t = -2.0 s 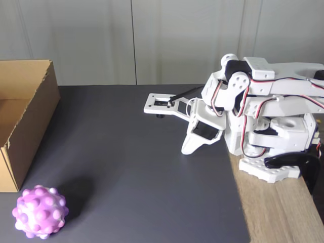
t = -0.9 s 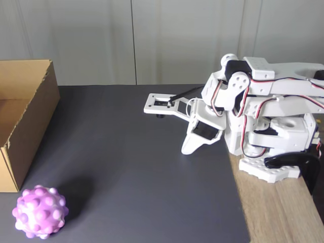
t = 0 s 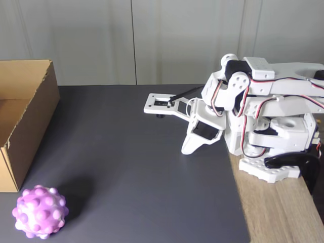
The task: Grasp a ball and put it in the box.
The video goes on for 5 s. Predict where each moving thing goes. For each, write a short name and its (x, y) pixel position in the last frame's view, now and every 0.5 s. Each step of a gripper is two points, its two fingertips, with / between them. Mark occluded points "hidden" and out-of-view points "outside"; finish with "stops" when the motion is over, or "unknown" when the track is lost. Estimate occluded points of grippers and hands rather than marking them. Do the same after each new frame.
gripper: (117, 94)/(117, 94) (117, 94)/(117, 94) (117, 94)/(117, 94) (117, 90)/(118, 90) (119, 75)/(120, 76) (118, 32)/(118, 32) outside outside outside outside outside

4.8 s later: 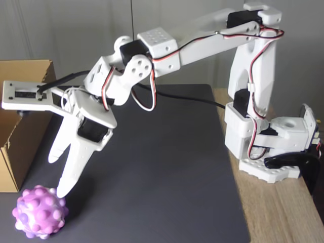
pink bumpy ball: (40, 212) (40, 212) (40, 212) (40, 212) (38, 210) (35, 201) (32, 141) (11, 72) hidden hidden hidden

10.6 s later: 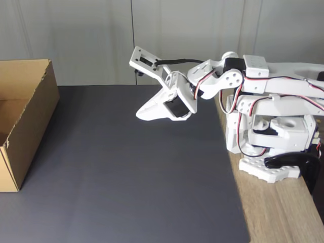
gripper: (121, 15)/(121, 15) (114, 41)/(114, 41) (115, 76)/(115, 76) (117, 89)/(117, 89) stops

